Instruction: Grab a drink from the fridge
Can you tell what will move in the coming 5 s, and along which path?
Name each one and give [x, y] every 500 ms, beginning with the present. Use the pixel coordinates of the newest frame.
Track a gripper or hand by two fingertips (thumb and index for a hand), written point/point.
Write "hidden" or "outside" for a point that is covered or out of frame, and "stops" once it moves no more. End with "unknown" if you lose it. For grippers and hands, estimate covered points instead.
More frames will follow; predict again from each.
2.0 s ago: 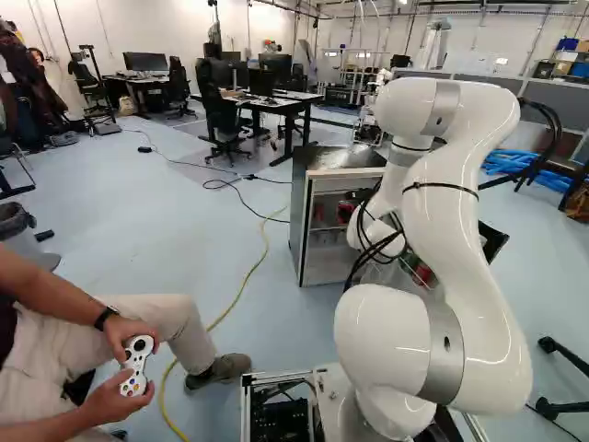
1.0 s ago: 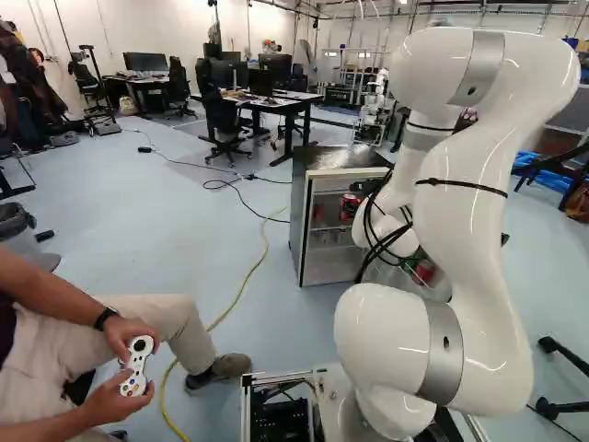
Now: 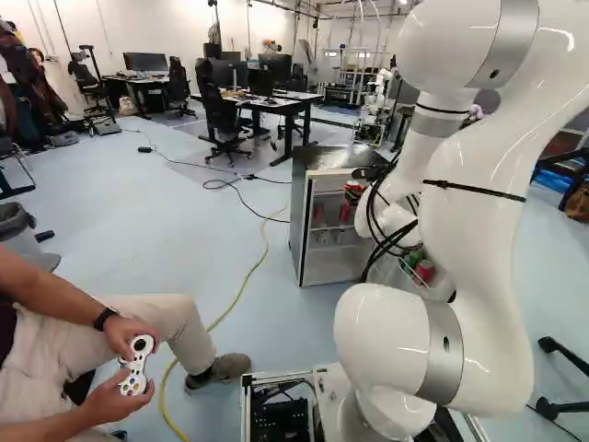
red soda can: [354, 194] [355, 189] [355, 184] [355, 179] [358, 168] [359, 163] [356, 160] [353, 159] stops
hand on the left: [129, 370]/[152, 381] [130, 371]/[152, 381] [130, 372]/[152, 381] [131, 372]/[152, 380] [132, 372]/[152, 378] [133, 370]/[152, 378] [133, 370]/[152, 378] [133, 370]/[152, 378] [132, 370]/[152, 378] [132, 372]/[152, 378] [134, 382]/[151, 378]
robot's right gripper: [346, 186]/[357, 185] [347, 183]/[357, 182] [347, 179]/[358, 177] [348, 170]/[359, 168] [351, 160]/[362, 158] [352, 157]/[363, 156] [350, 154]/[361, 153] [348, 152]/[358, 151] [345, 149]/[355, 148] stops

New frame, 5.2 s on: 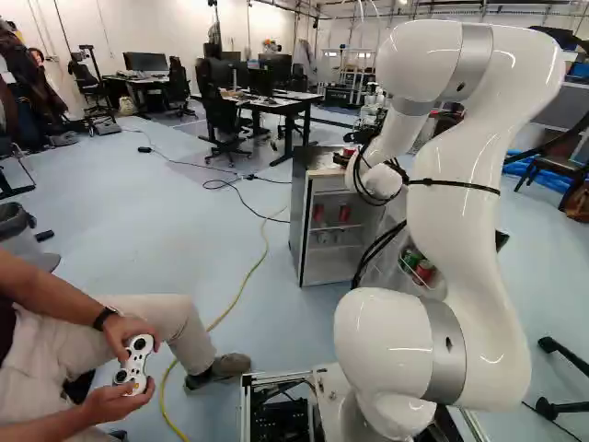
hand on the left: [134, 386]/[151, 378] [130, 374]/[152, 381] [127, 371]/[151, 382] stops
robot's right gripper: [338, 151]/[360, 148] [339, 152]/[369, 149] [354, 155]/[387, 153] [365, 159]/[399, 159] [372, 160]/[408, 161] [383, 161]/[419, 164] [396, 162]/[434, 167] [411, 165]/[451, 172] [426, 170]/[468, 180] [437, 172]/[480, 186] [446, 173]/[488, 191]

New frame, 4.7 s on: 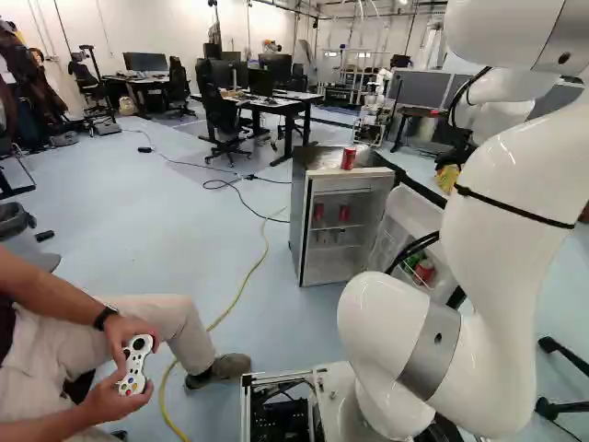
black mini fridge door: [425, 249] [425, 249] [425, 249] [425, 249] [425, 249] [425, 249] [425, 249] [423, 249] [416, 250] [408, 251] [401, 252]
hand on the right: [122, 369]/[155, 351] [124, 367]/[154, 350] [124, 366]/[153, 349] [124, 365]/[153, 349] [125, 367]/[154, 350] [124, 364]/[155, 350] [123, 359]/[155, 350] stops
robot's right gripper: [441, 173]/[484, 188] [448, 173]/[491, 192] [454, 182]/[495, 203] [460, 190]/[500, 212] [459, 201]/[497, 223] [460, 204]/[498, 227] [457, 207]/[495, 230] [452, 210]/[490, 234] [447, 213]/[486, 238] [441, 216]/[481, 242] [432, 219]/[472, 245]

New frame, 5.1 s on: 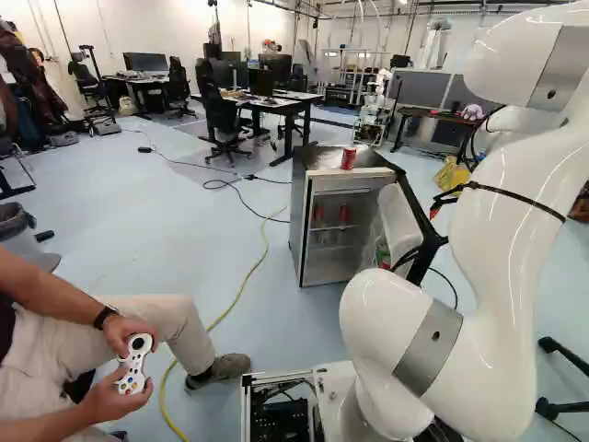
black mini fridge door: [399, 252] [392, 253] [383, 253] [374, 253] [367, 252] [361, 251] [357, 250] [354, 247] [351, 244] stops
robot's right gripper: [430, 220]/[470, 246] [421, 222]/[461, 249] [407, 224]/[448, 250] [393, 225]/[434, 250] [378, 226]/[419, 250] [363, 228]/[404, 249] [349, 224]/[389, 241] [341, 217]/[379, 229] [342, 213]/[379, 224] [349, 216]/[388, 223] [357, 220]/[394, 220]

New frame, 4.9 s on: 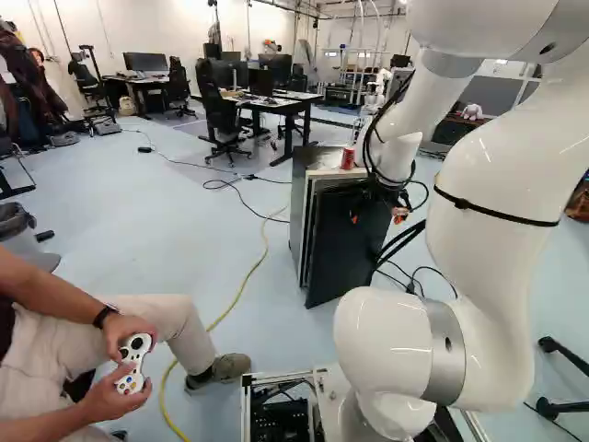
hand on the right: [119, 360]/[152, 349] [119, 359]/[152, 349] [122, 361]/[152, 349] [124, 356]/[156, 349] [132, 354]/[154, 349] [133, 354]/[154, 349] [133, 354]/[154, 349] [131, 354]/[154, 349] [130, 355]/[154, 349] [126, 356]/[153, 349] [120, 358]/[153, 350]
robot's right gripper: [355, 219]/[393, 220] [359, 222]/[395, 218] [353, 220]/[385, 211] [343, 216]/[372, 204] [343, 215]/[371, 203] [341, 212]/[368, 200] [338, 207]/[365, 195] [337, 204]/[362, 192] [336, 202]/[361, 190] [335, 201]/[360, 189] [336, 205]/[362, 193]

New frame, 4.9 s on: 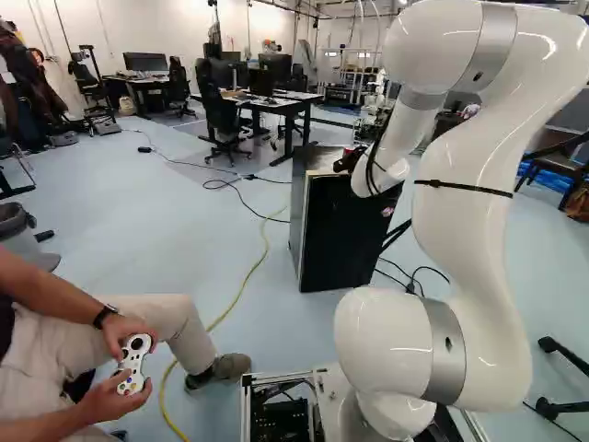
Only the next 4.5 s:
hand on the right: [120, 358]/[153, 350] [123, 357]/[153, 350] [126, 356]/[153, 349] [128, 354]/[154, 349] stops
robot's right gripper: [336, 204]/[361, 192] [340, 207]/[369, 199] [344, 197]/[376, 193] [343, 180]/[377, 178] [343, 165]/[376, 164] [340, 162]/[373, 161] [337, 164]/[368, 163] [336, 160]/[365, 159] stops

